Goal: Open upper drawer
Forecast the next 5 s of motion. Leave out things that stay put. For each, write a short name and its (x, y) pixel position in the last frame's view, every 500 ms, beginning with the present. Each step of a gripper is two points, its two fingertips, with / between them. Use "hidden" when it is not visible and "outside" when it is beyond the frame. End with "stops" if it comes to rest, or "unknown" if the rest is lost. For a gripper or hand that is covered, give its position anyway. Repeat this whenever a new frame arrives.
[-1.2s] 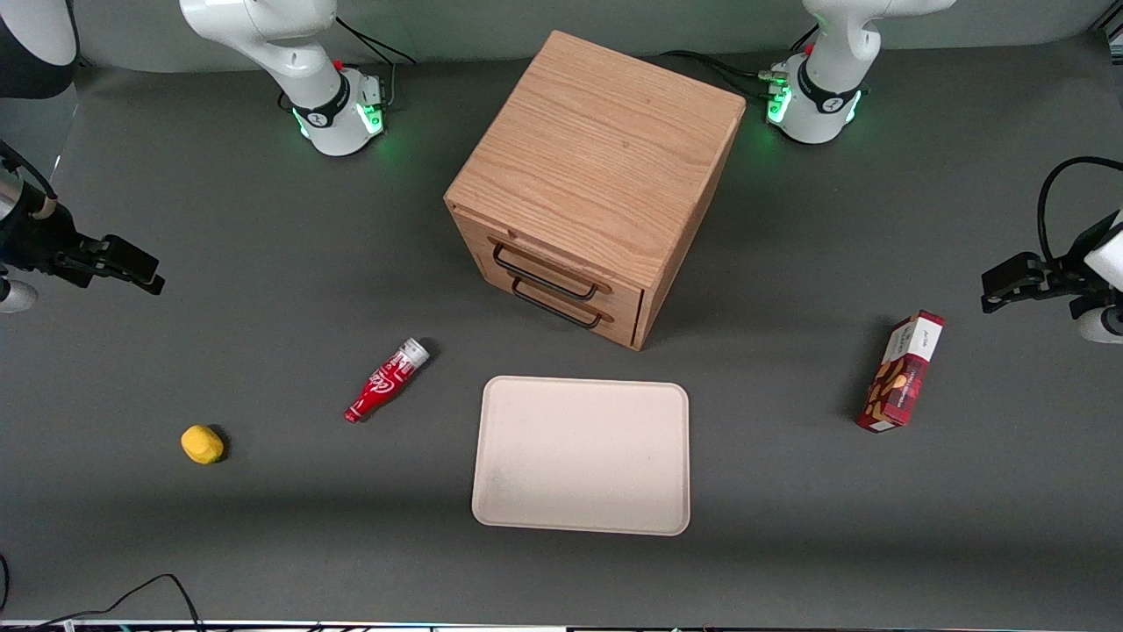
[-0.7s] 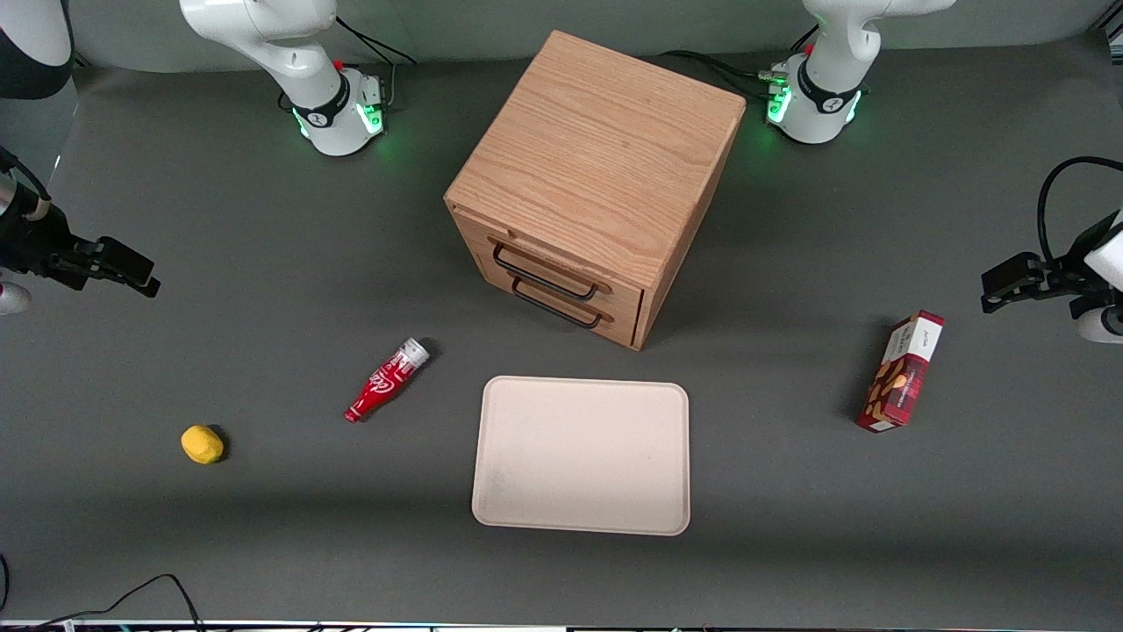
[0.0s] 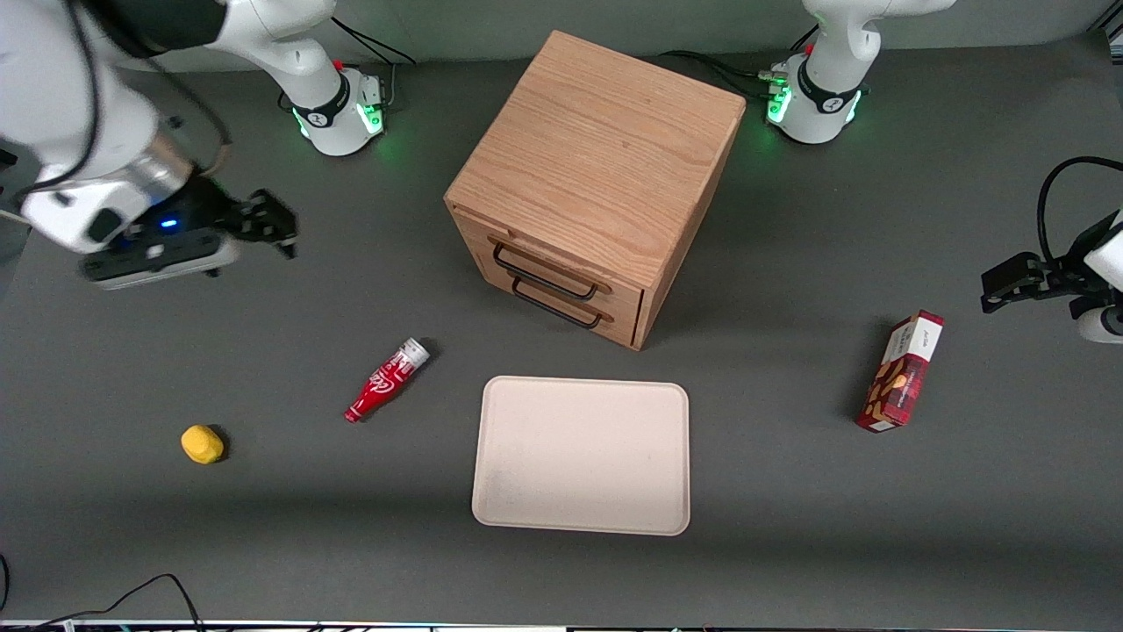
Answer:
upper wooden drawer with black handle: (577, 214) (577, 214) (577, 214) (577, 214) (577, 214) (575, 219) (572, 225) (568, 233) (543, 279) (522, 316) (517, 325)
gripper: (221, 270)/(291, 253) (363, 259)/(422, 224) (437, 282)/(482, 235) (476, 305)/(511, 254) (503, 315)/(535, 265) (512, 321)/(544, 273) (513, 330)/(545, 283) (499, 355)/(531, 309) (458, 398)/(495, 353) (424, 434)/(465, 389) (416, 442)/(458, 397)

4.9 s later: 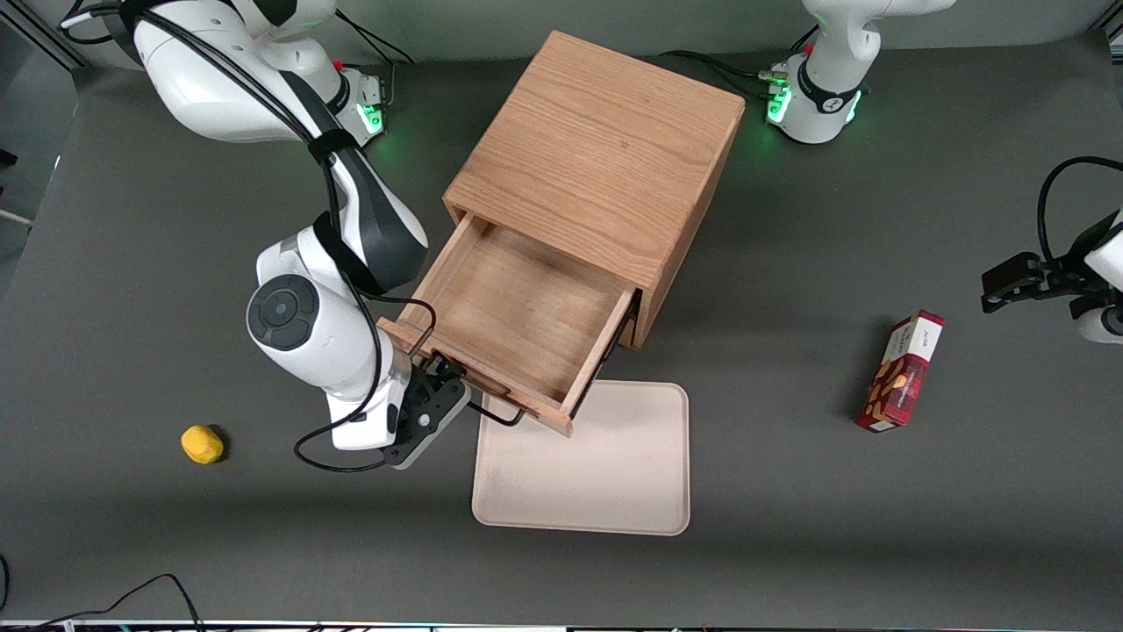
gripper: (416, 441)/(458, 396) (420, 435)/(466, 394) (419, 420)/(469, 385) (421, 417)/(470, 382) (429, 416)/(472, 374) (433, 419)/(473, 373) (416, 433)/(456, 385) (388, 451)/(430, 401) (290, 428)/(349, 380) (137, 408)/(209, 374) (108, 346)/(176, 341)

